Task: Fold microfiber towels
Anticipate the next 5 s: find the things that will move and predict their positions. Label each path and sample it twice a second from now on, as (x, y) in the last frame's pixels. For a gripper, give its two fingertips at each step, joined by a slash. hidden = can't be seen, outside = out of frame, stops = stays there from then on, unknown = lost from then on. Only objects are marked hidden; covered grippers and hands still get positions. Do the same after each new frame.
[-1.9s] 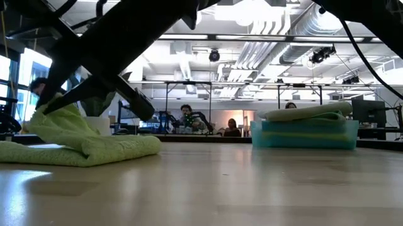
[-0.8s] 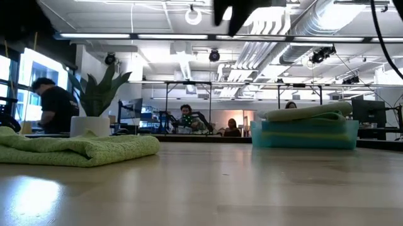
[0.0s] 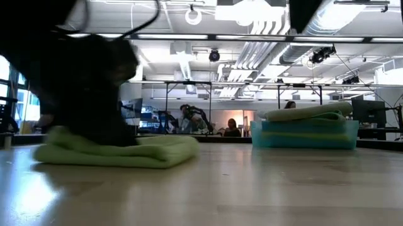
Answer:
green microfiber towel: (118, 150) (237, 148) (252, 136) (239, 148) (238, 148) (239, 148) (243, 141) (247, 134) (262, 122) (279, 108) (296, 95)
robot's left gripper: (130, 155)/(131, 154) (248, 144)/(248, 144) (264, 110)/(265, 110) (226, 128)/(226, 128) (223, 142)/(224, 142) (224, 147)/(225, 147) (225, 147)/(226, 147) (226, 66)/(226, 65) (204, 10)/(204, 9) (194, 10)/(194, 9) (194, 13)/(194, 12)
robot's right gripper: (291, 27)/(296, 32) (326, 75)/(337, 83) (297, 122)/(315, 135) (278, 121)/(297, 138) (283, 139)/(304, 157) (266, 139)/(284, 158) (274, 152)/(275, 153) (265, 126)/(266, 126) (249, 101)/(249, 101) (278, 81)/(278, 81) (298, 85)/(298, 85)

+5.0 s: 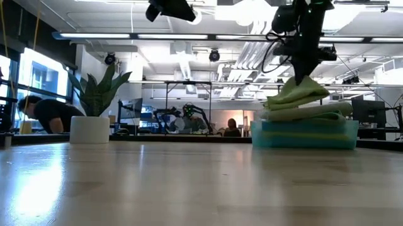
green microfiber towel: (296, 95) (300, 101) (302, 102) stops
robot's left gripper: (194, 13)/(194, 12) (196, 9)/(196, 9) (194, 6)/(195, 5) outside outside outside (145, 25)/(146, 24) (133, 62)/(133, 62) (121, 80)/(122, 79) (120, 89)/(120, 88) (122, 79)/(121, 78)
robot's right gripper: (298, 85)/(298, 85) (305, 99)/(309, 99) (297, 74)/(306, 73) (275, 14)/(282, 19) (287, 16)/(292, 25) (283, 29)/(284, 41) (287, 44)/(287, 57) (289, 54)/(290, 66) (293, 69)/(295, 79) (296, 79)/(299, 87) (297, 79)/(299, 87)

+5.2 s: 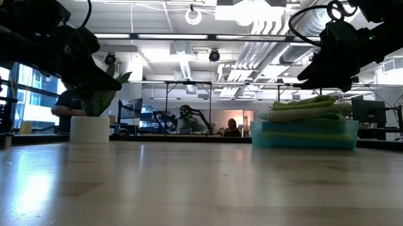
robot's left gripper: (120, 80)/(120, 79) (119, 65)/(118, 64) (115, 37)/(114, 36) (108, 19)/(108, 18) (106, 17)/(106, 16) (107, 24)/(107, 23) (106, 29)/(106, 28) (105, 31)/(105, 30) (104, 33)/(105, 32) (104, 33)/(104, 32) (90, 42)/(91, 41)
robot's right gripper: (297, 79)/(299, 87) (297, 79)/(299, 87) (297, 79)/(299, 87) (297, 79)/(299, 87) (297, 79)/(299, 87) (298, 66)/(300, 76) (303, 46)/(304, 58) (308, 34)/(308, 47) (303, 68)/(306, 78) (305, 63)/(307, 74) (315, 79)/(323, 86)

